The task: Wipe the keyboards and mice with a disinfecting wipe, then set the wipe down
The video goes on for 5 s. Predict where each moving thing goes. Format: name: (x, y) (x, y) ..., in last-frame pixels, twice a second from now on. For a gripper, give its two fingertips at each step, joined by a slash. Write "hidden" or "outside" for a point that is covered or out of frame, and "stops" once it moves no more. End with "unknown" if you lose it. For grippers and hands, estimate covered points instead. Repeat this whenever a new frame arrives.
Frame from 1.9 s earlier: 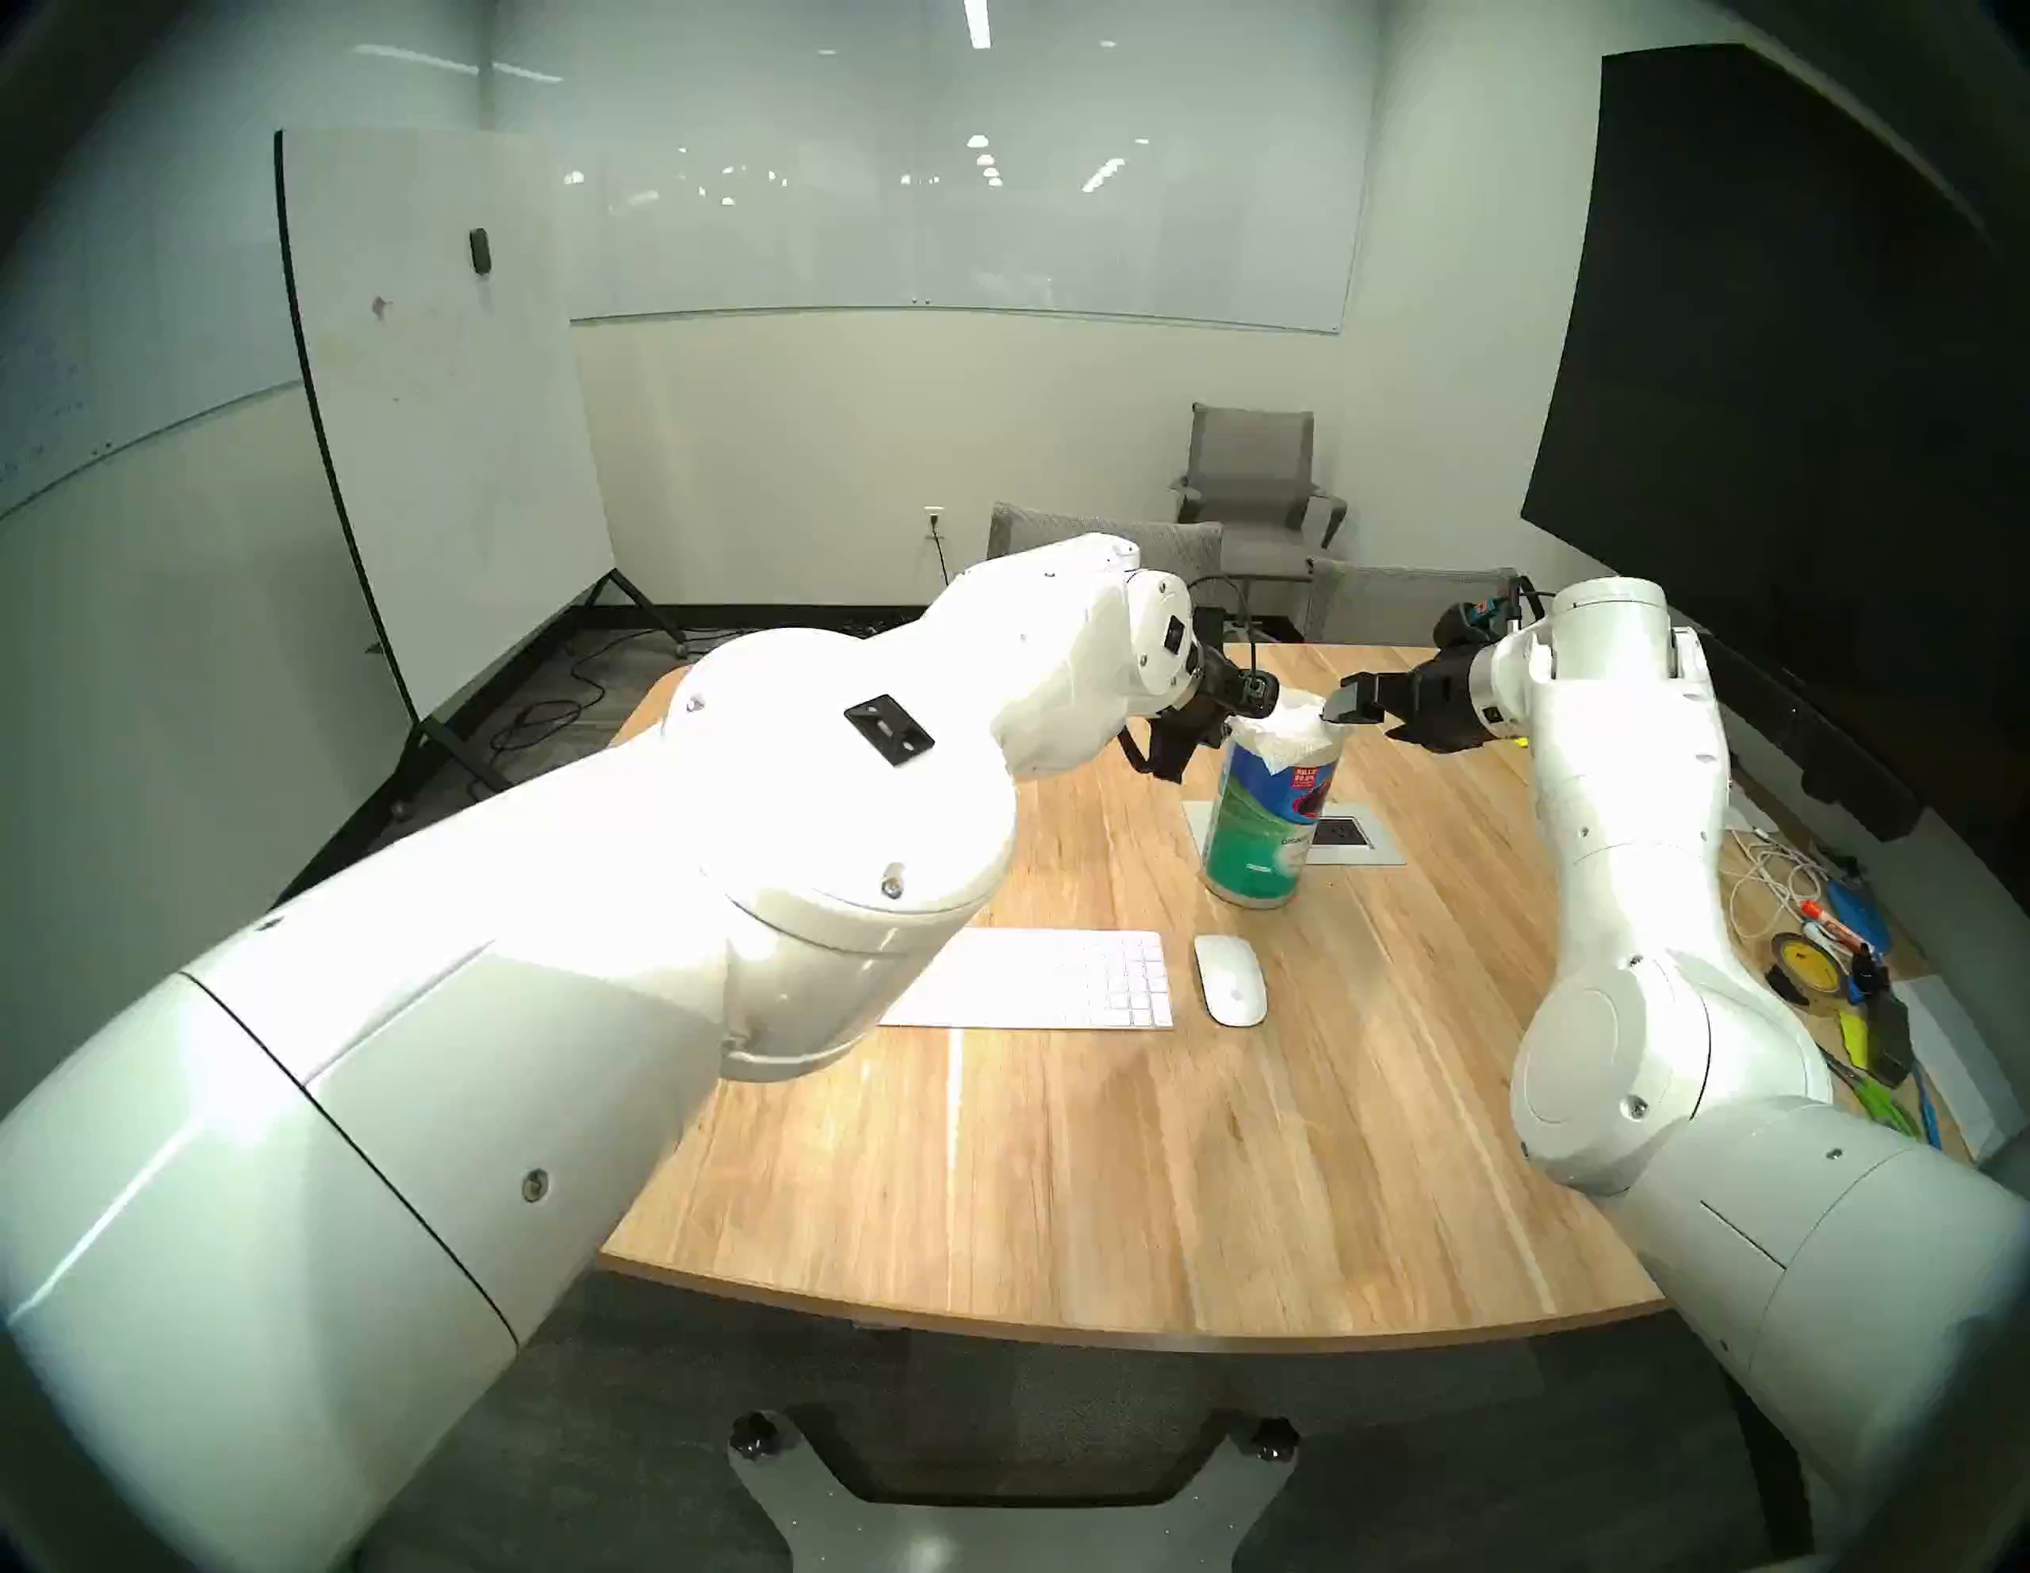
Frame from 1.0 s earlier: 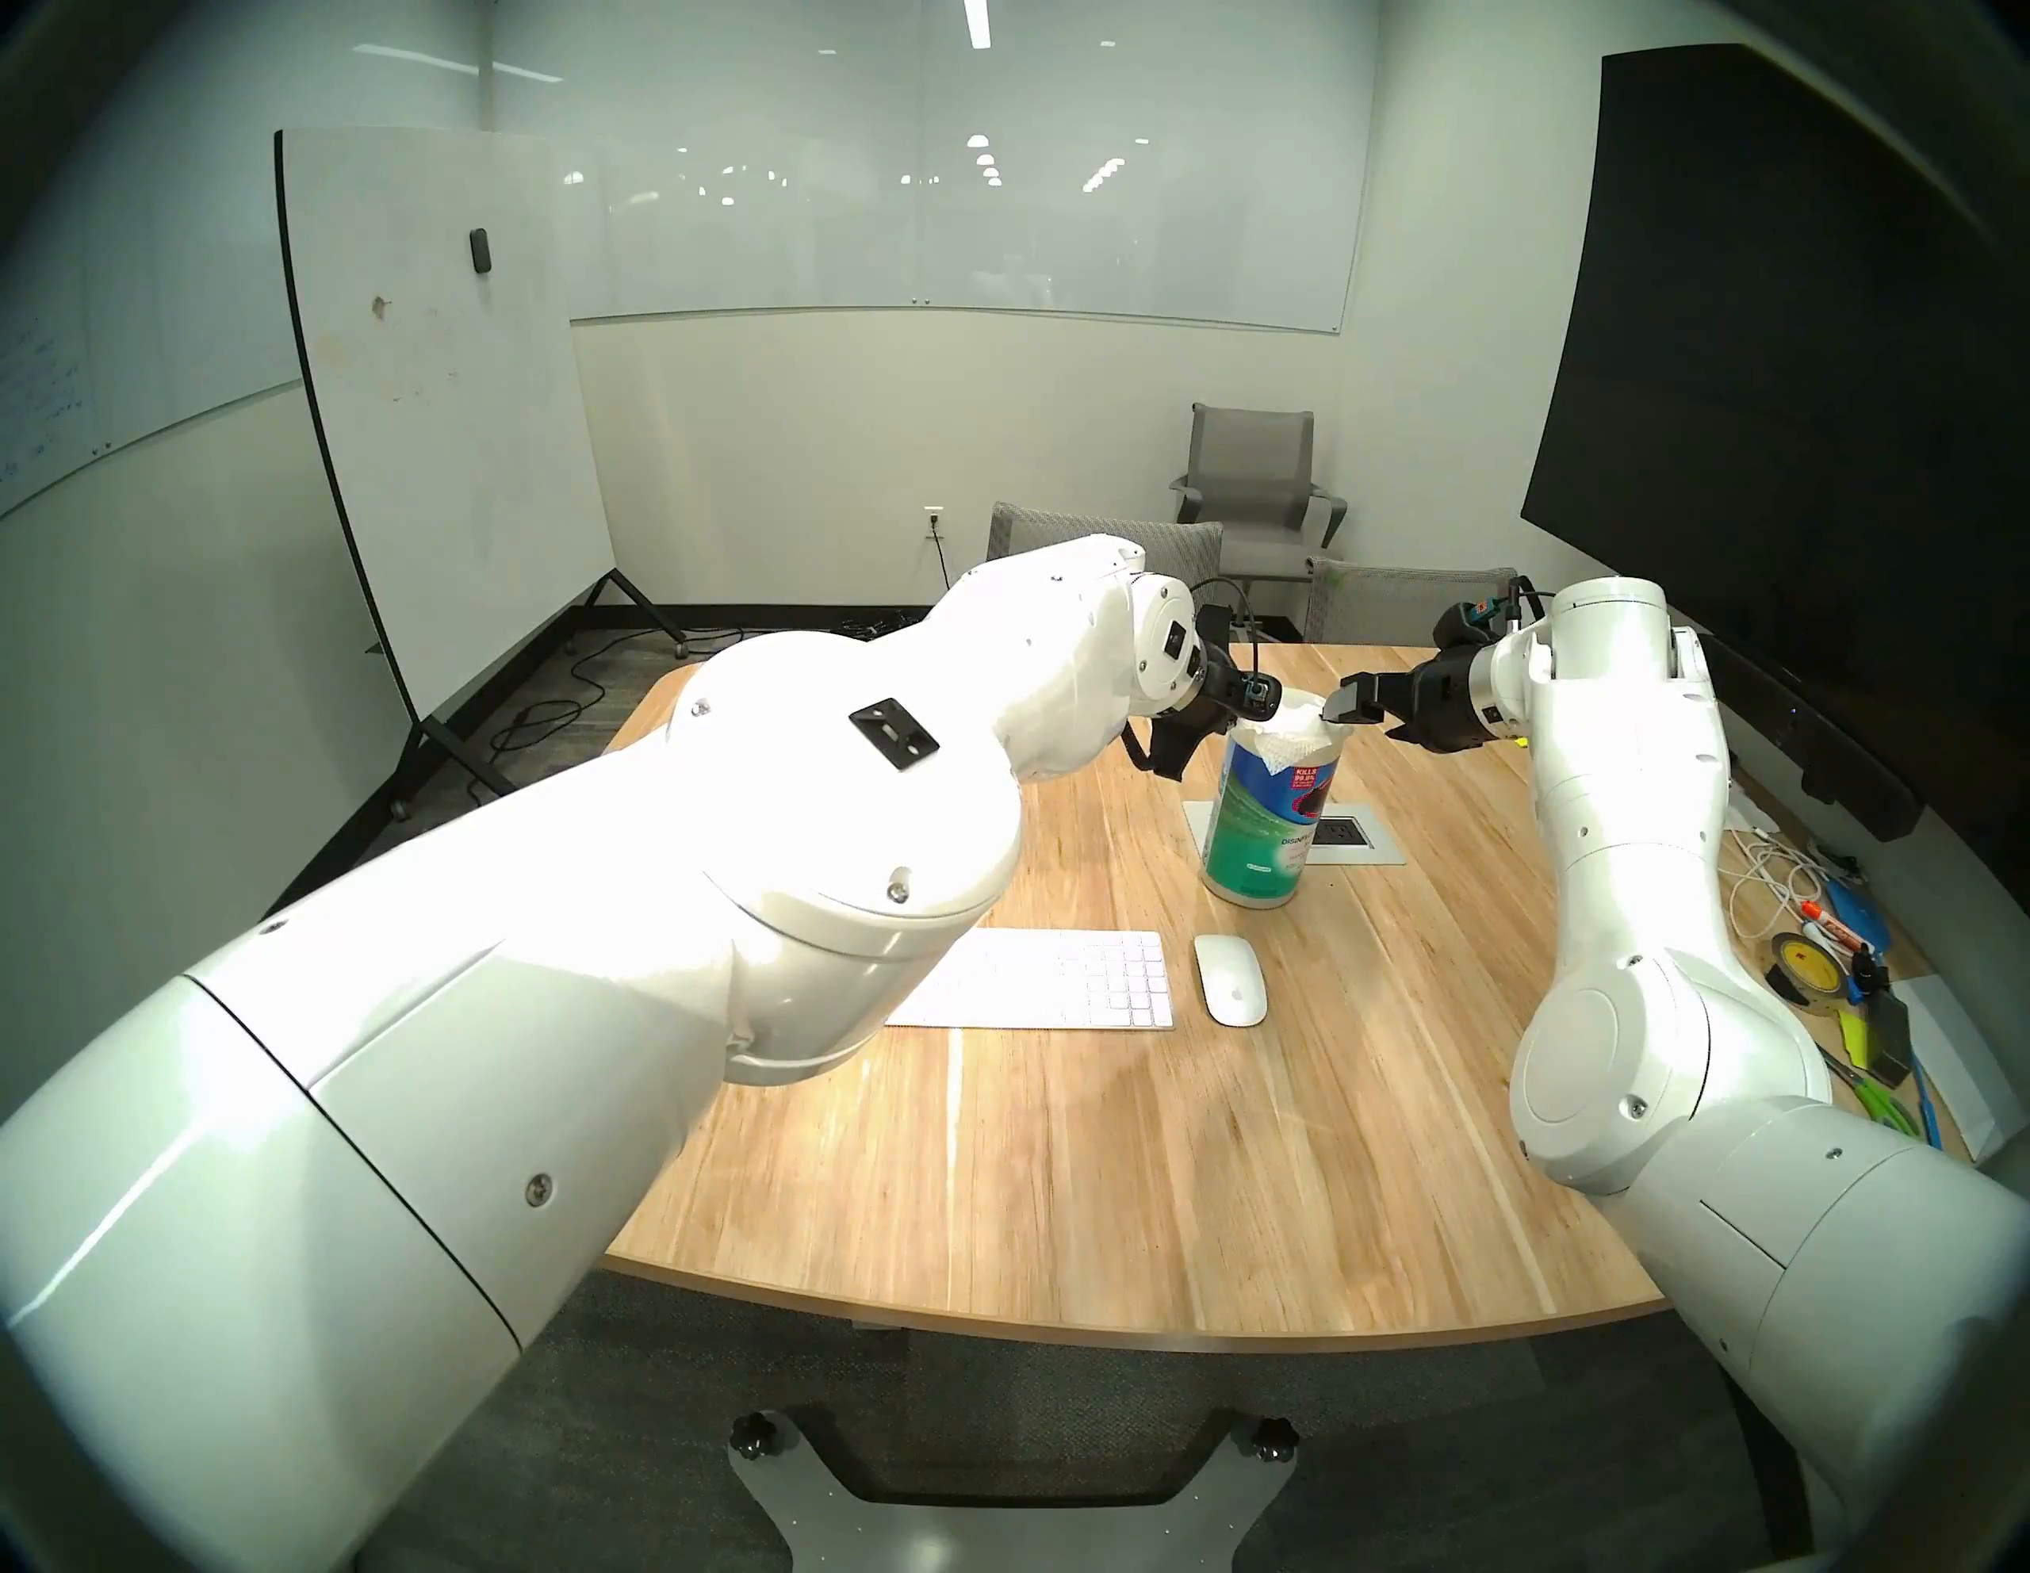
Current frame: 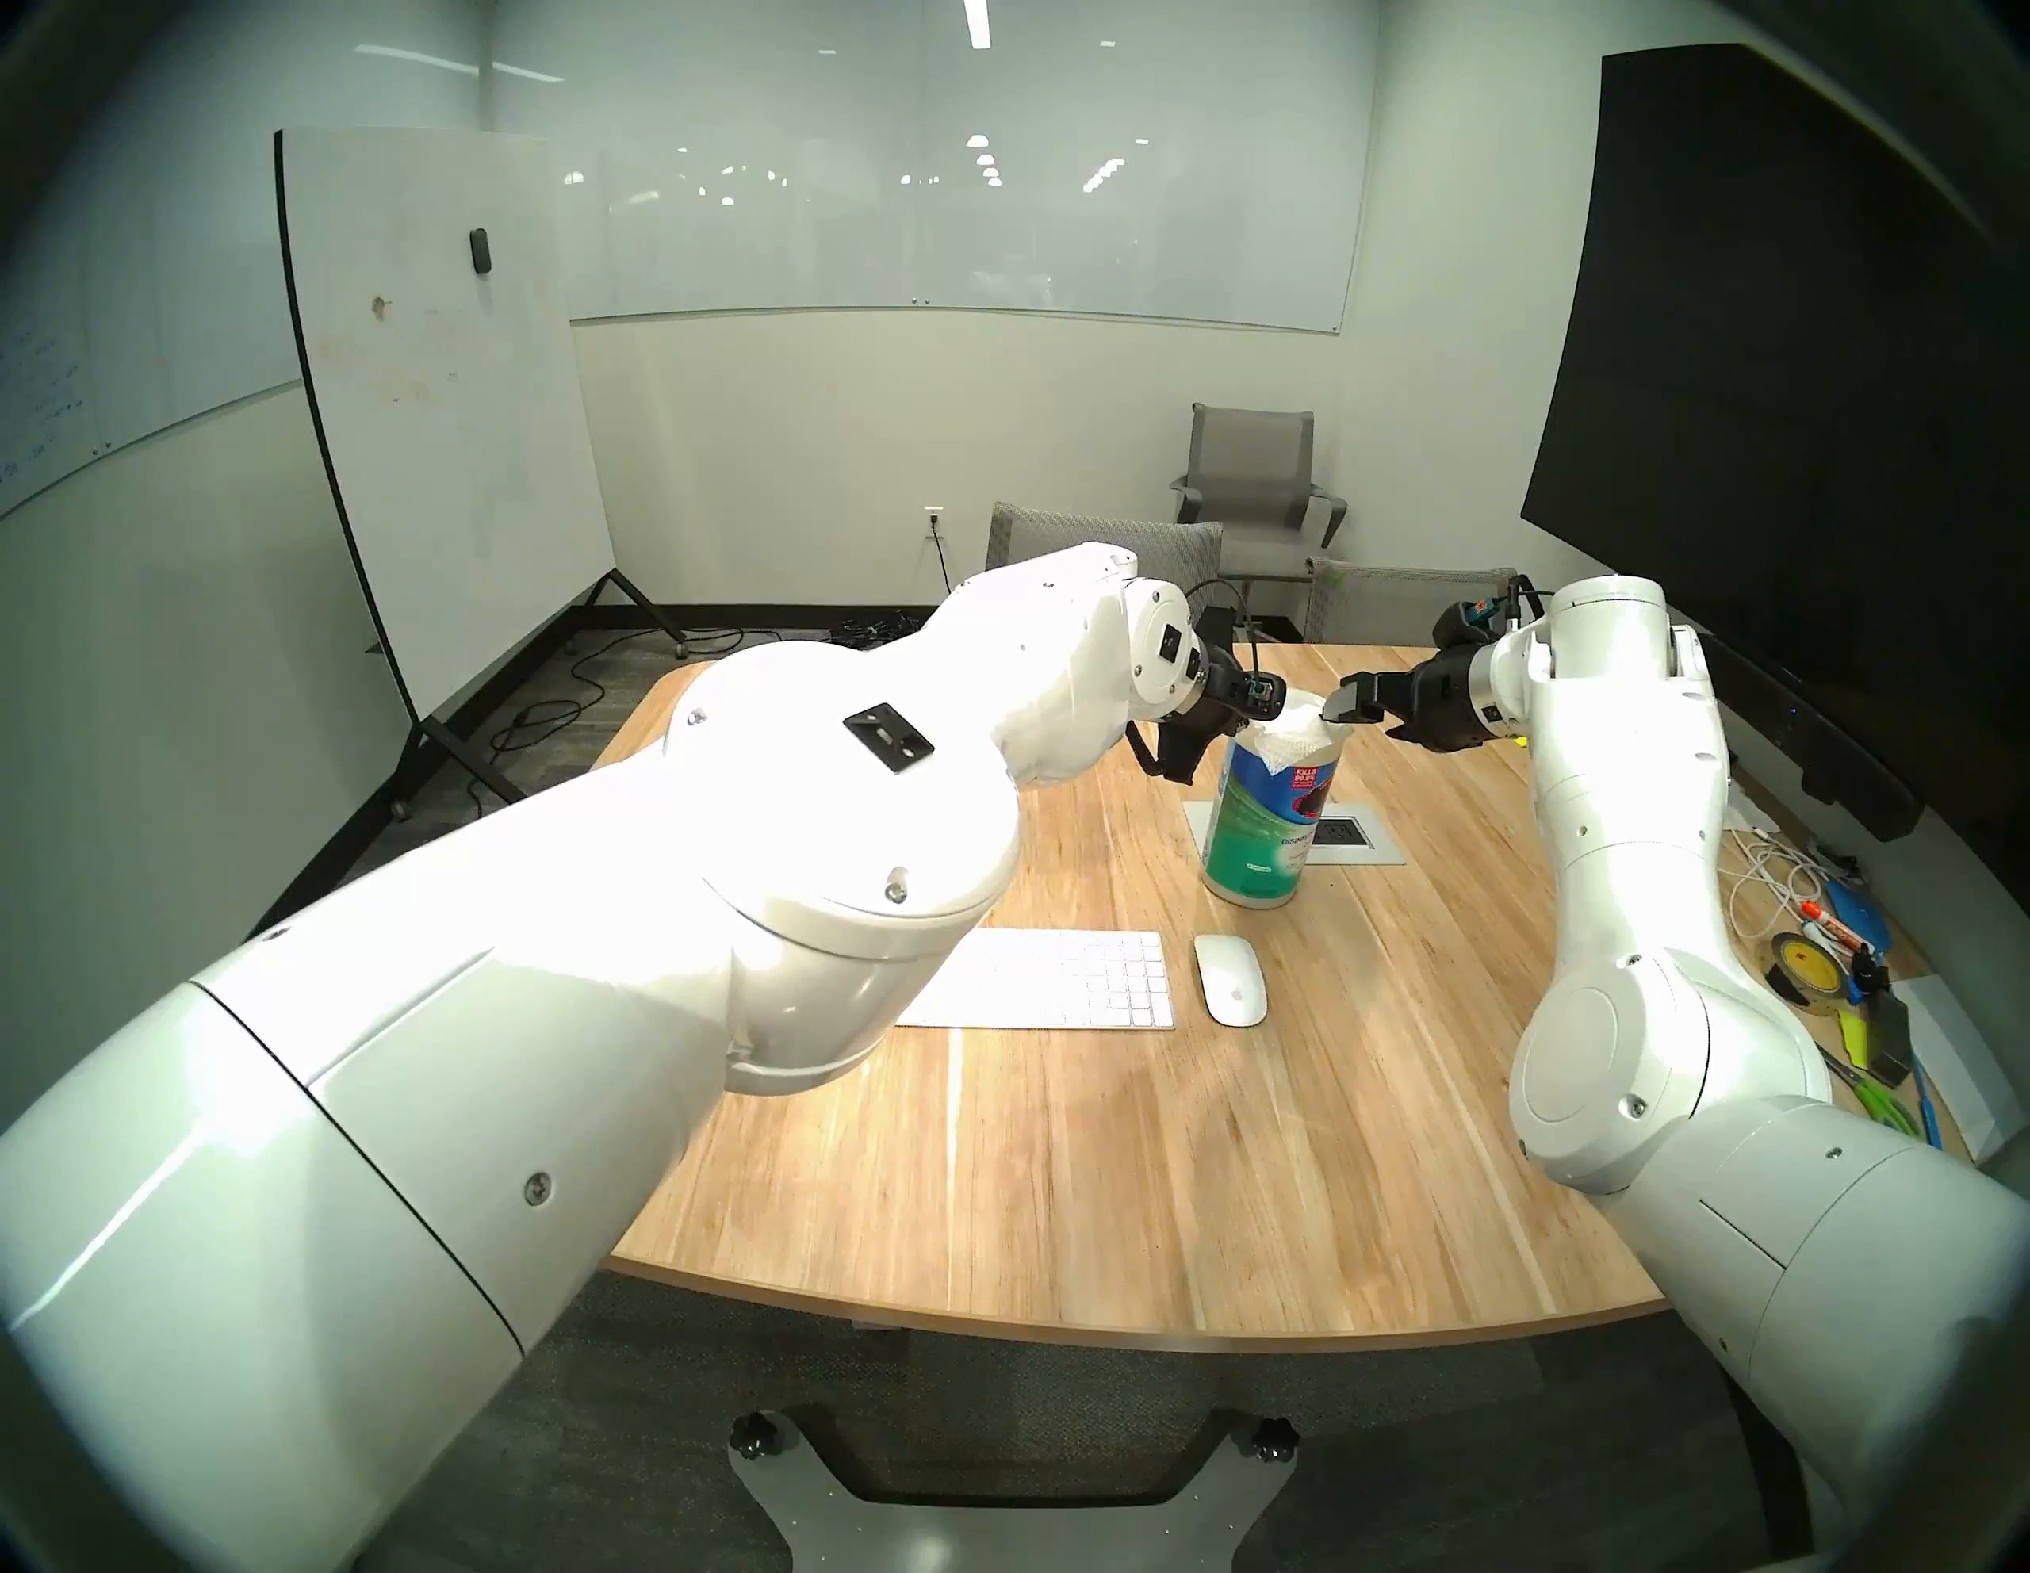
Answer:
robot's left gripper: (1252, 714)/(1251, 717) (1232, 710)/(1232, 712) (1229, 699)/(1229, 702) (1246, 671)/(1246, 674) (1256, 646)/(1257, 649) (1270, 640)/(1271, 643) (1286, 643)/(1287, 646) (1297, 637)/(1298, 640) (1286, 633)/(1287, 635) (1247, 635)/(1249, 637) (1229, 642)/(1230, 644)

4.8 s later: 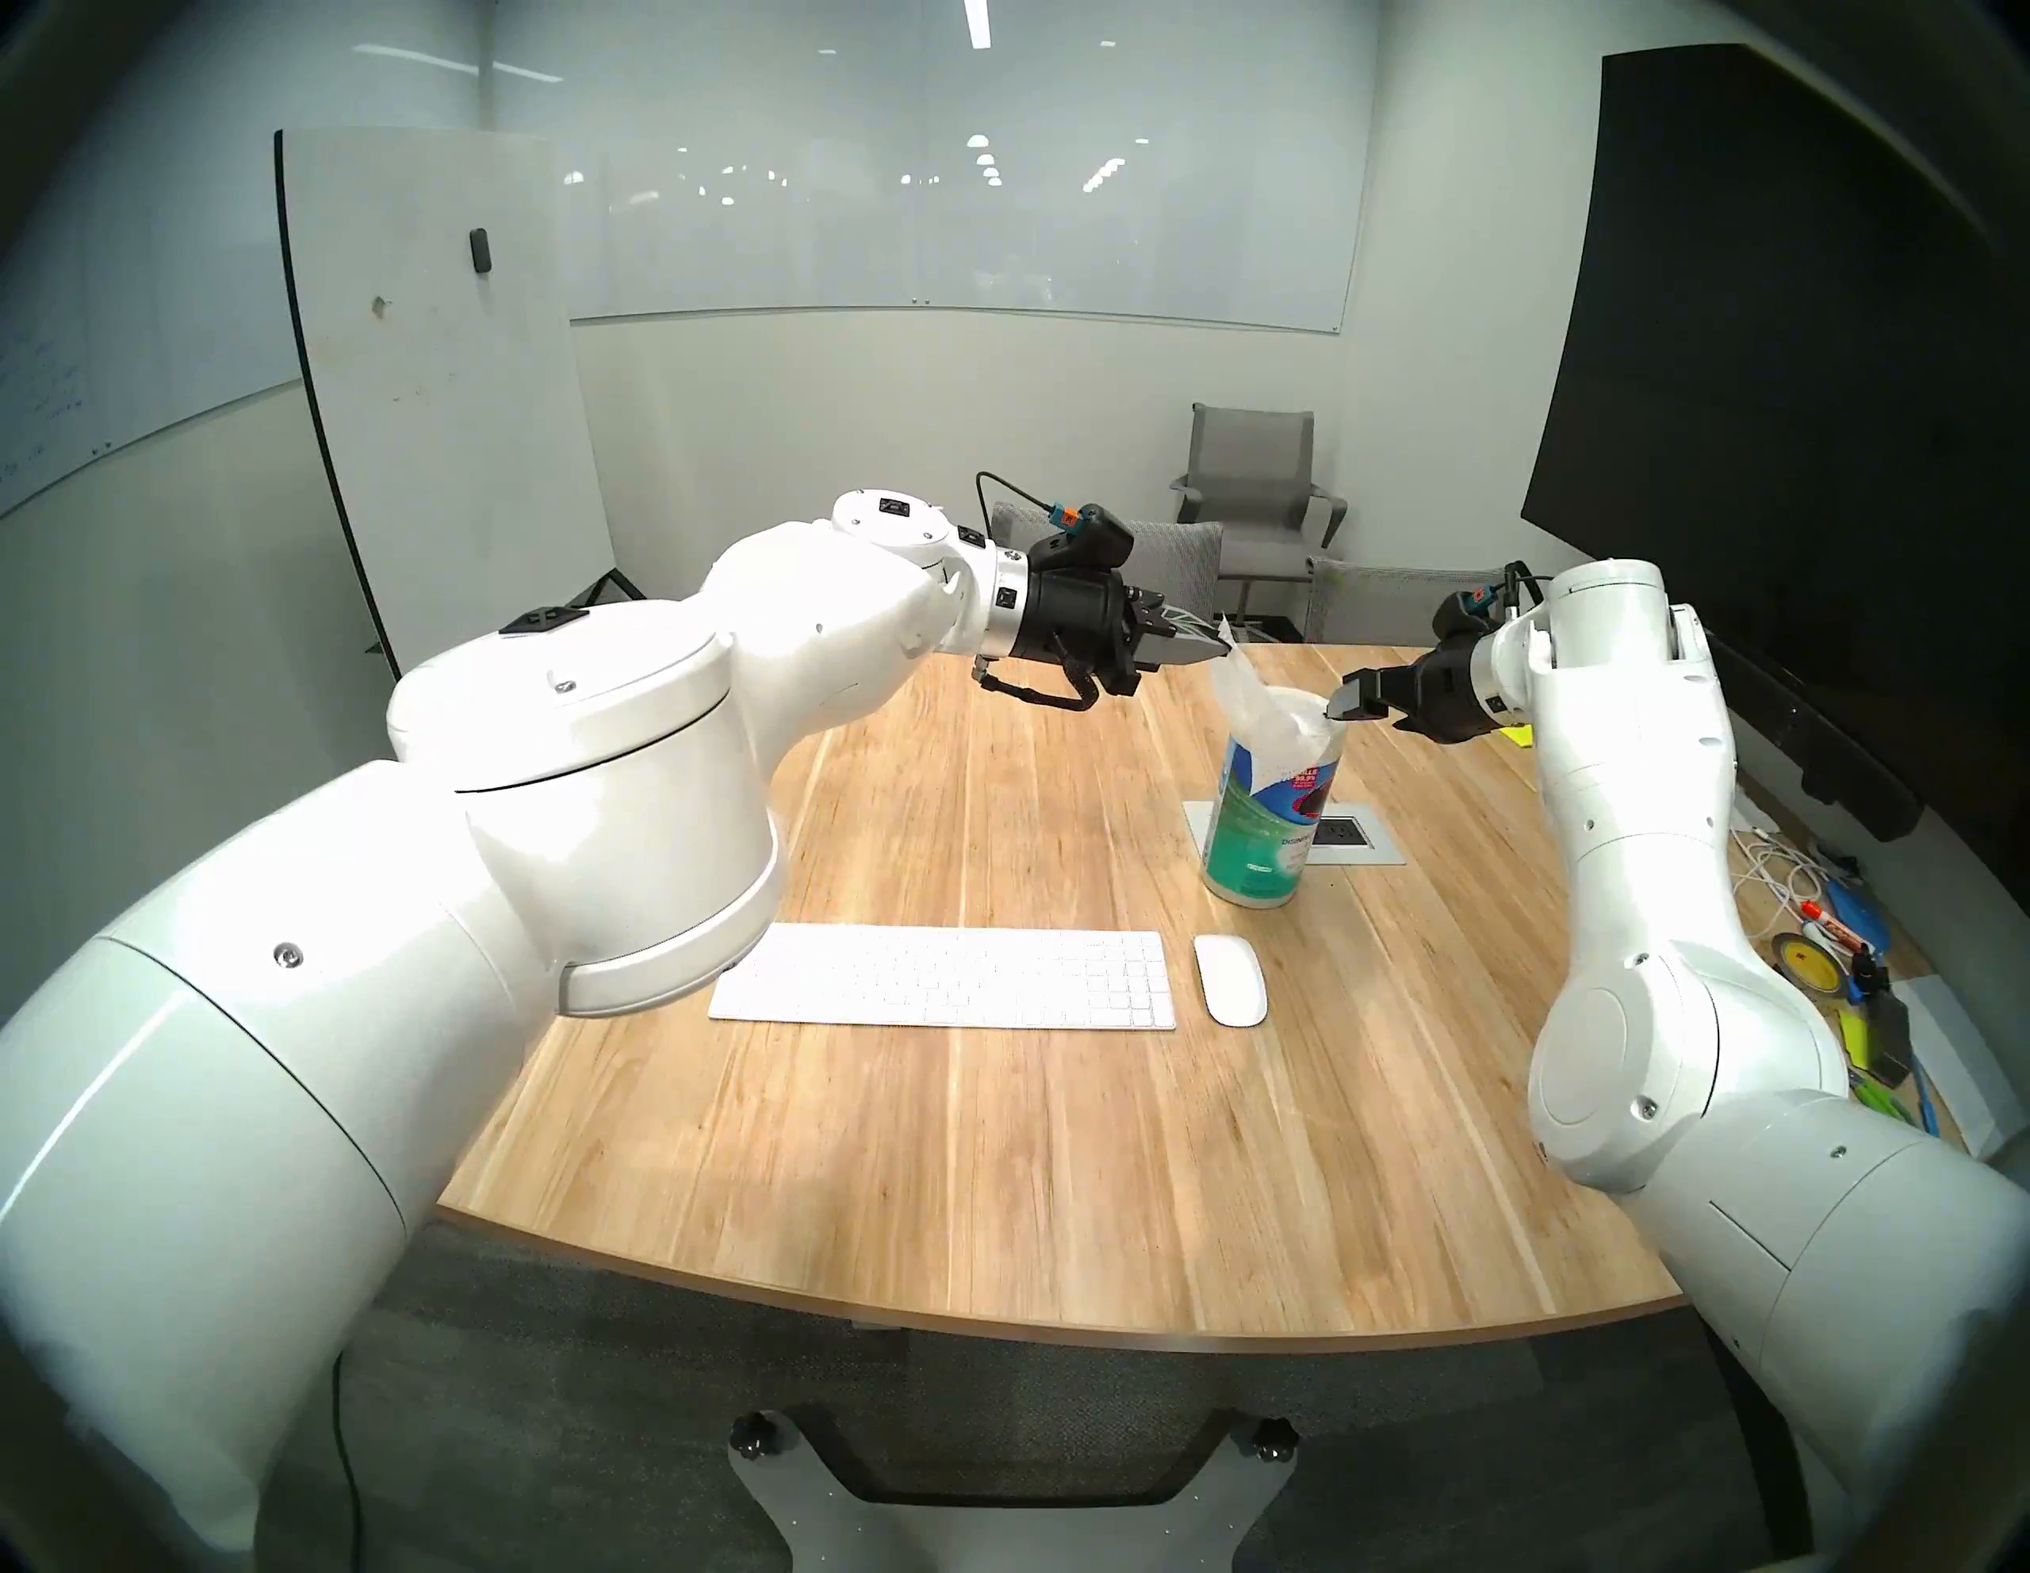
white disinfecting wipe: (1272, 720) (1266, 724) (1253, 731) (1231, 742) (1113, 828) (1139, 836) (1061, 824) (1049, 851) (1016, 874) (990, 897) (964, 920)
robot's left gripper: (1232, 640)/(1233, 642) (1230, 644)/(1231, 646) (1217, 653)/(1218, 655) (1178, 675)/(1178, 677) (1168, 696)/(1169, 698) (1139, 712)/(1139, 714) (1075, 699)/(1076, 701) (1060, 737)/(1062, 738) (1008, 768)/(1010, 769) (975, 803)/(976, 804) (940, 839)/(941, 840)

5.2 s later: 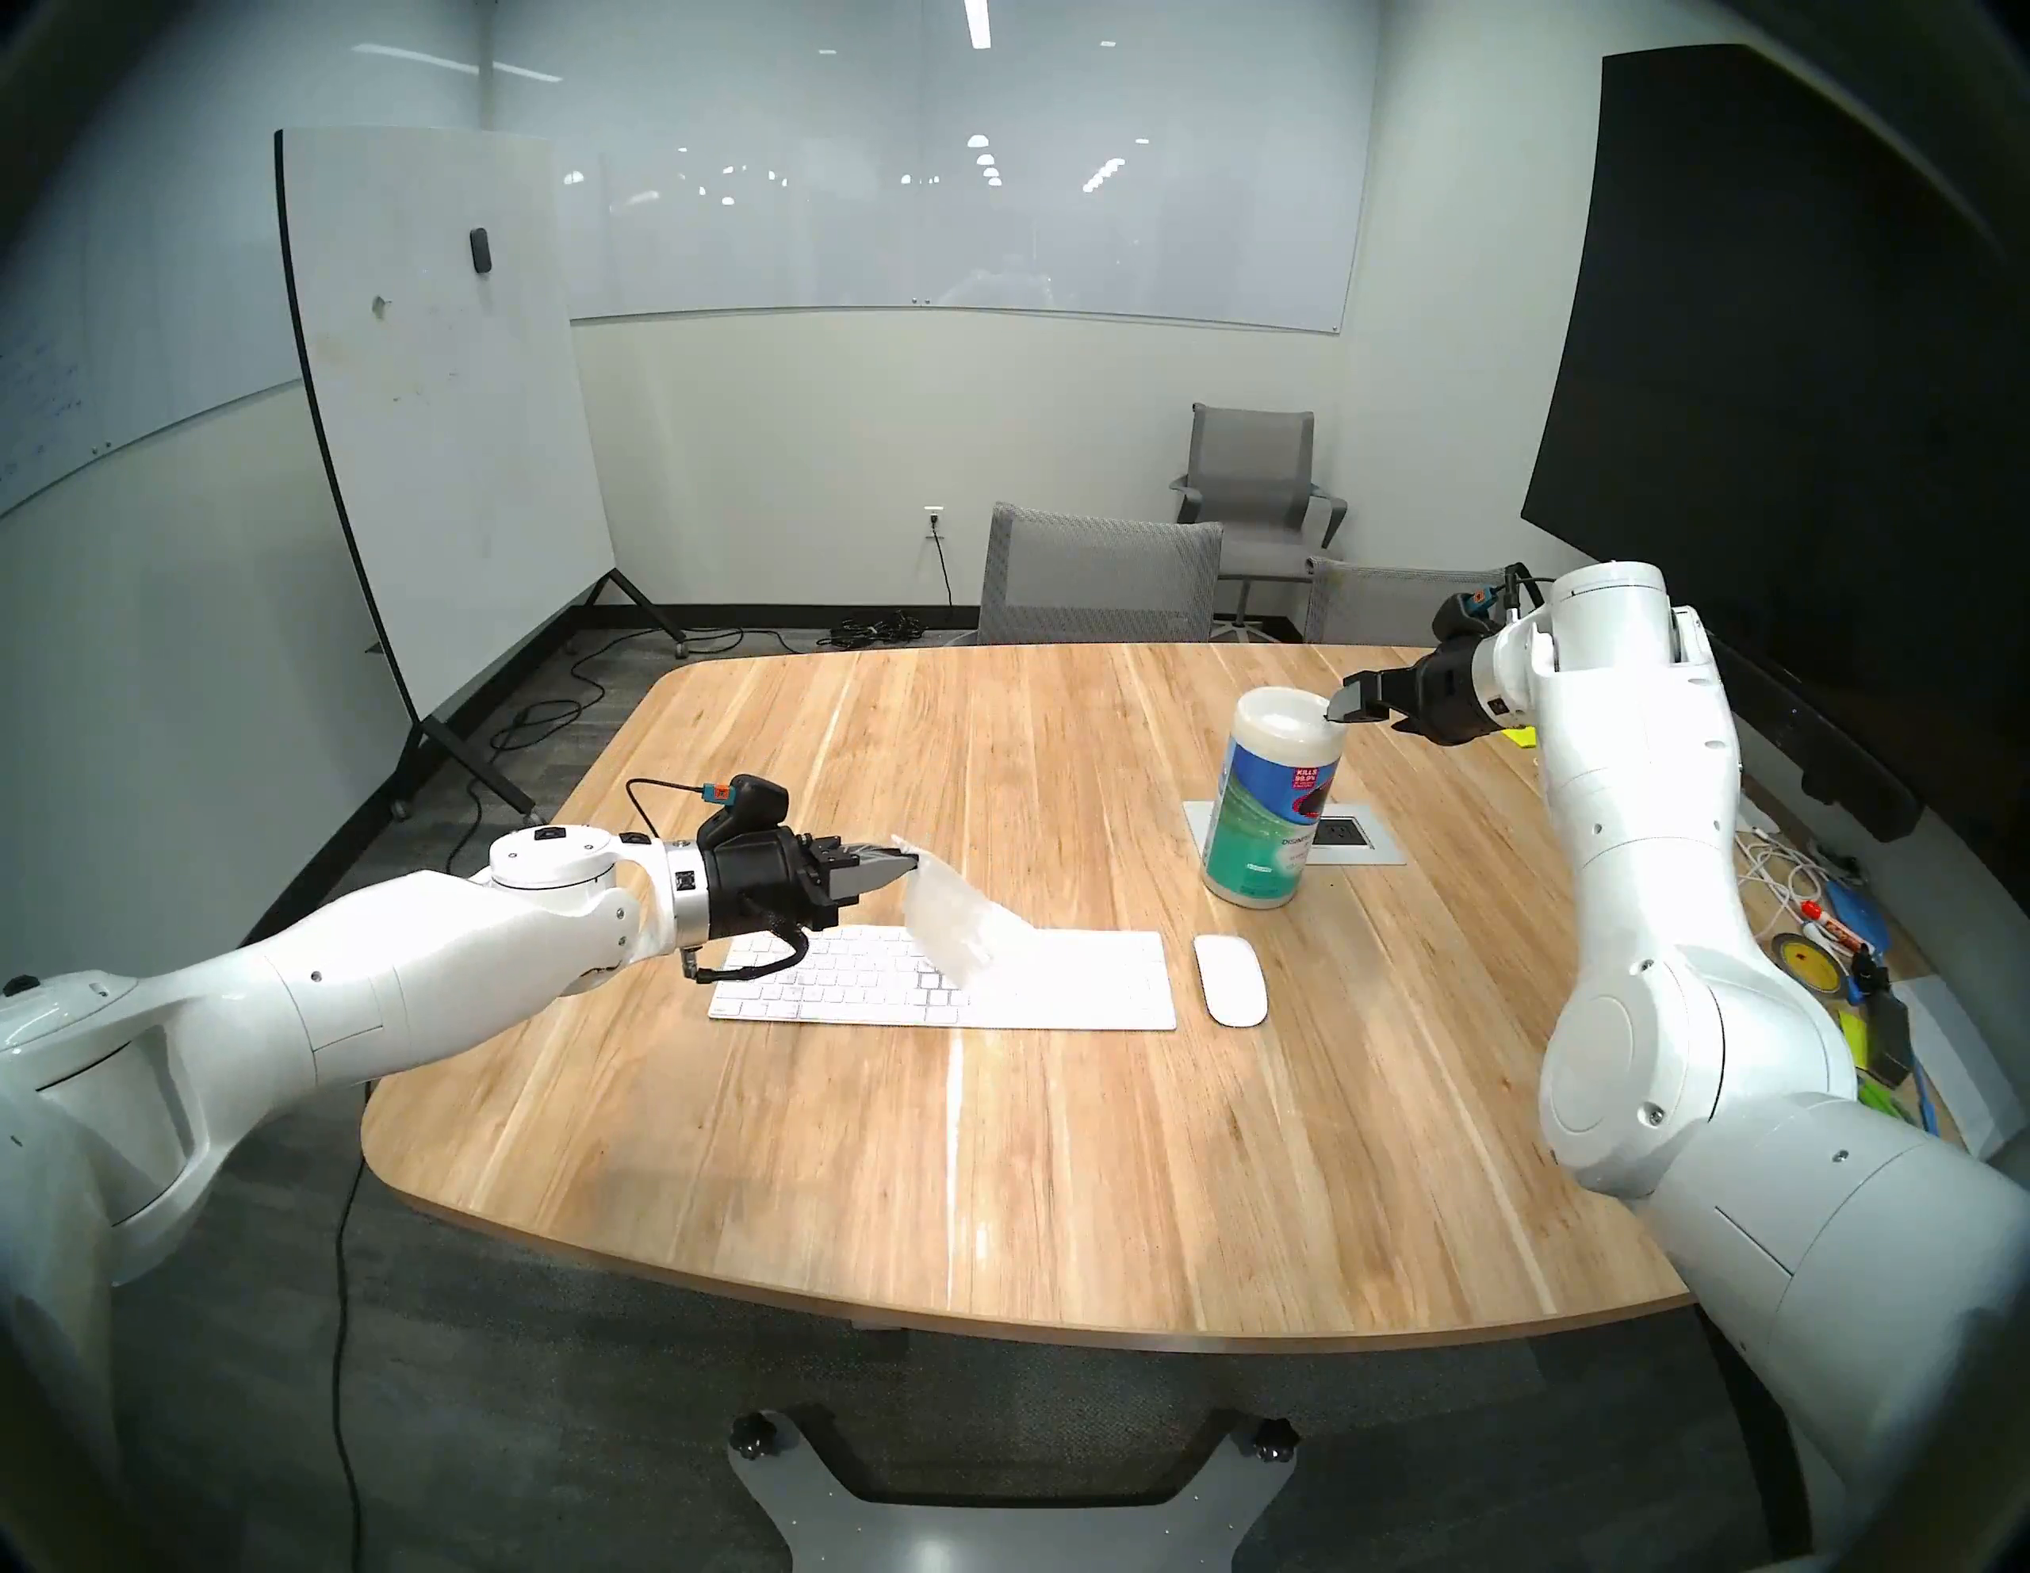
white disinfecting wipe: (961, 923) (948, 932) (936, 948) (913, 958) (891, 969) (872, 977) (856, 984) (847, 988) stops
robot's left gripper: (914, 854)/(915, 856) (883, 888)/(884, 889) (865, 919)/(867, 920) (834, 936)/(835, 936) (812, 960)/(813, 960) (774, 988)/(775, 988) (752, 986)/(753, 987) (732, 972)/(734, 973) (716, 961)/(718, 962) (713, 961)/(715, 962) (697, 965)/(698, 966)

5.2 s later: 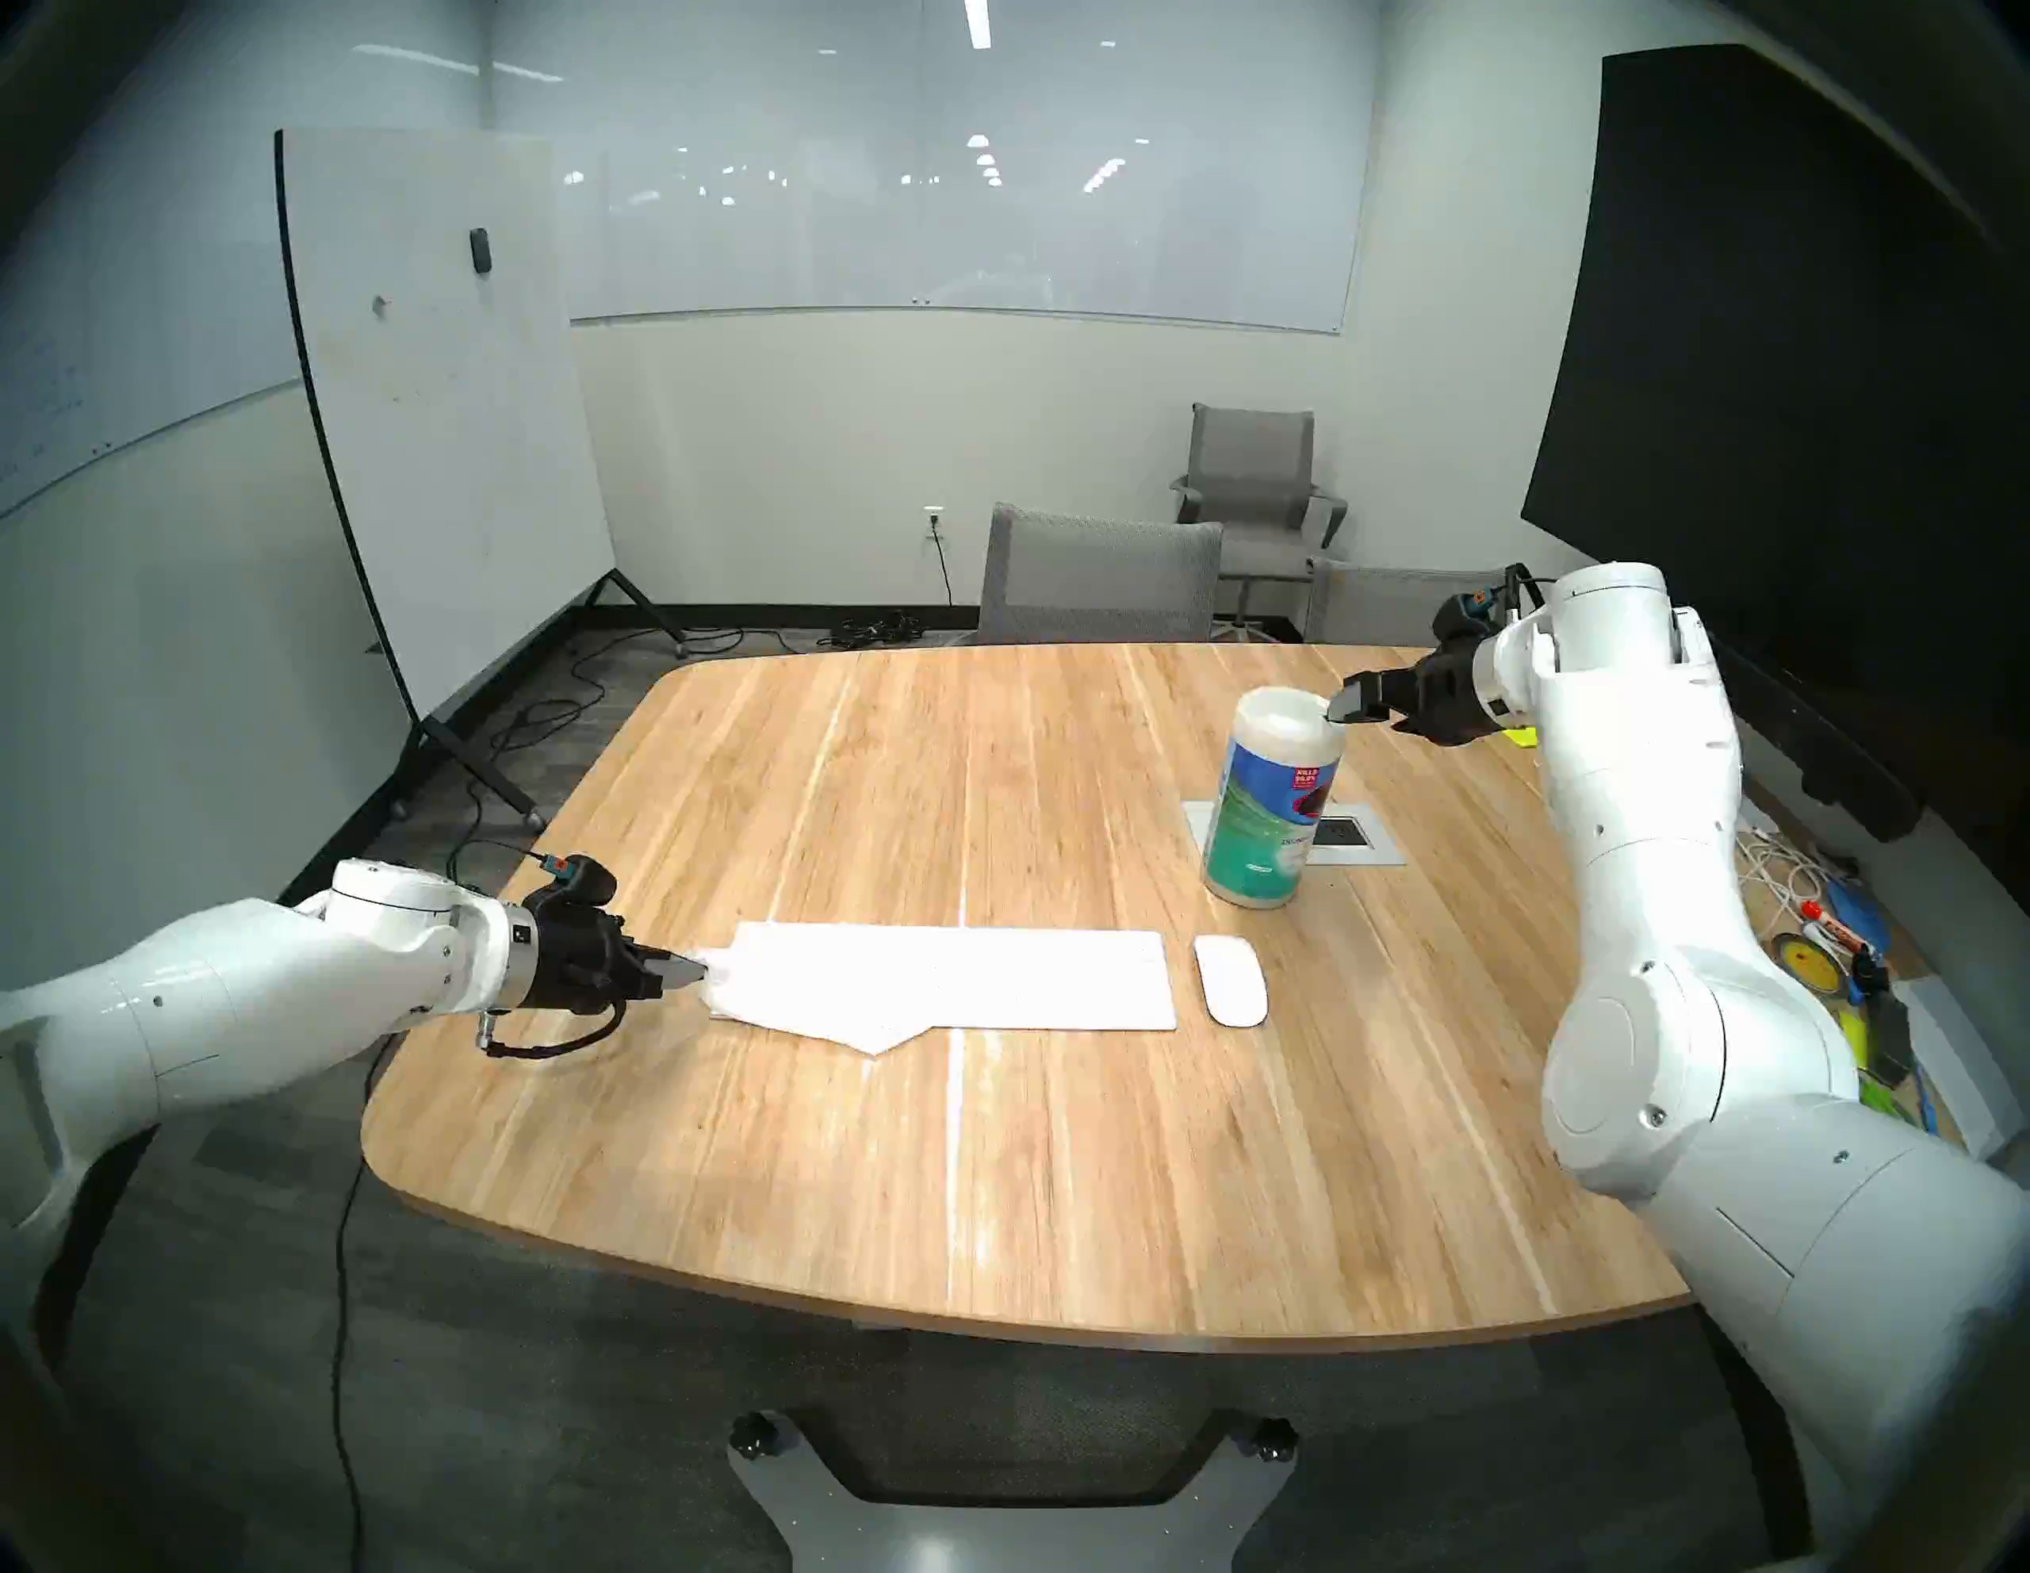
robot's left gripper: (700, 964)/(706, 966) (690, 950)/(740, 970) (718, 915)/(767, 942) (719, 917)/(766, 945) (729, 922)/(773, 952) (751, 940)/(792, 974) (758, 958)/(796, 997) (779, 979)/(781, 980) (783, 971)/(785, 972) (752, 983)/(753, 985) (745, 994)/(746, 996)

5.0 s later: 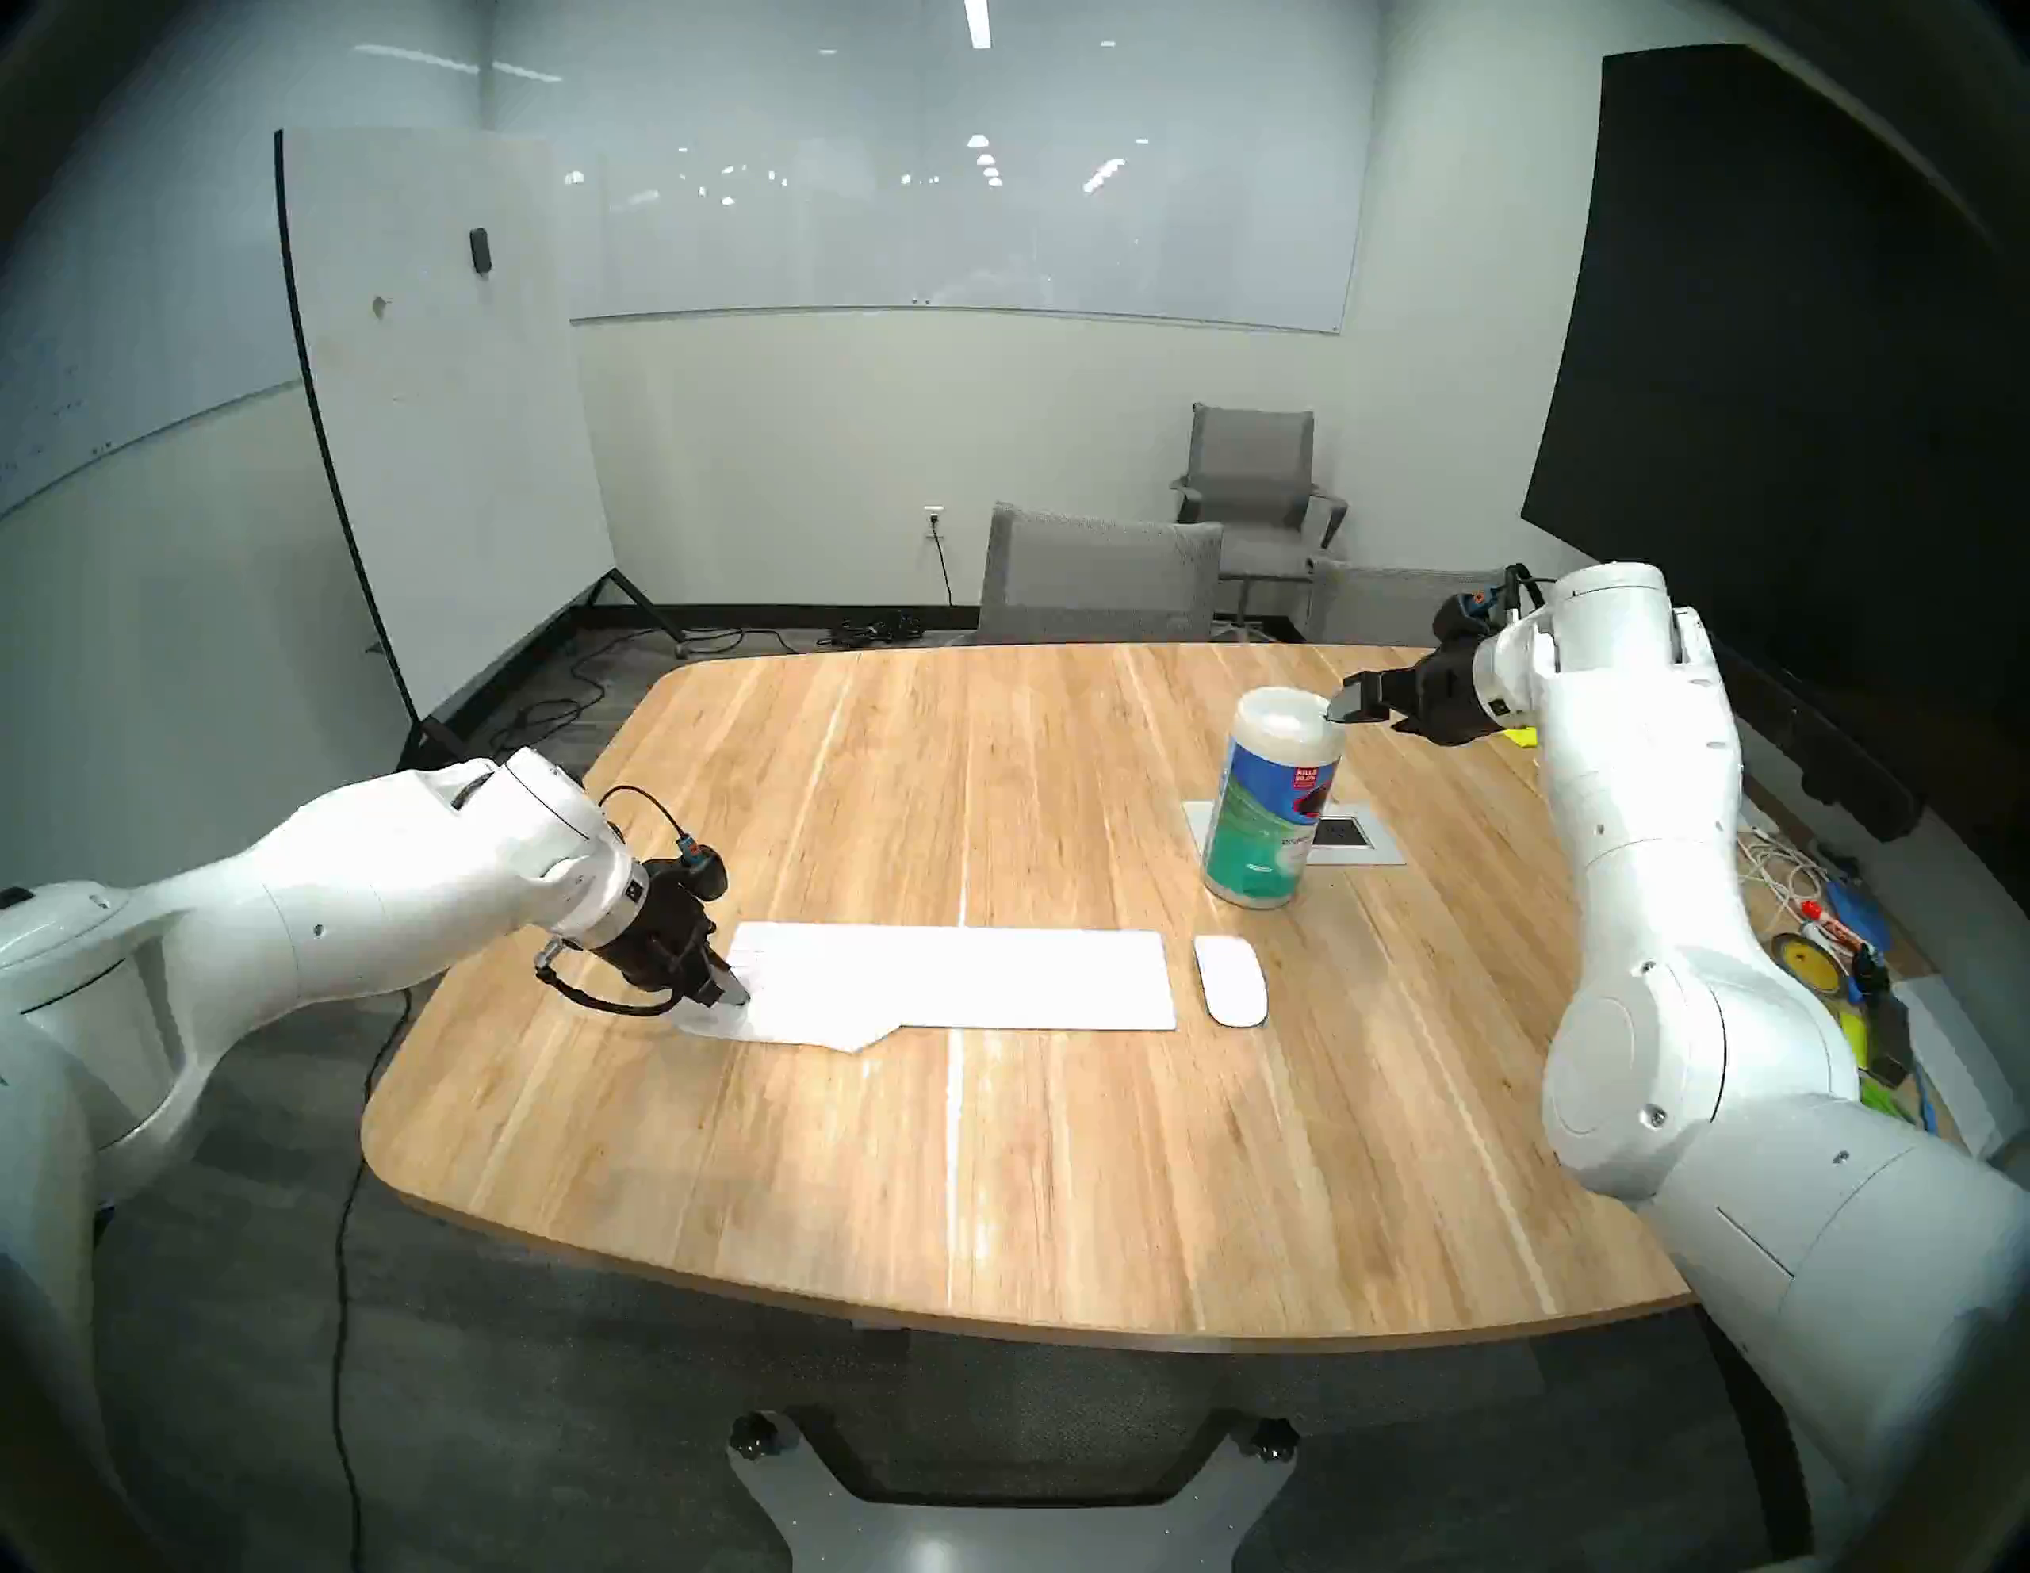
white disinfecting wipe: (802, 996) (799, 995) (800, 993) (823, 994) (815, 982) (806, 970) (791, 951) (810, 946) (842, 951) (869, 975) (867, 1008)
robot's left gripper: (745, 994)/(746, 995) (739, 994)/(741, 996) (745, 977)/(747, 978) (782, 955)/(783, 957) (765, 949)/(766, 950) (753, 943)/(755, 944) (740, 913)/(741, 915) (774, 899)/(776, 900) (830, 893)/(832, 895) (873, 915)/(874, 917) (888, 944)/(889, 946)

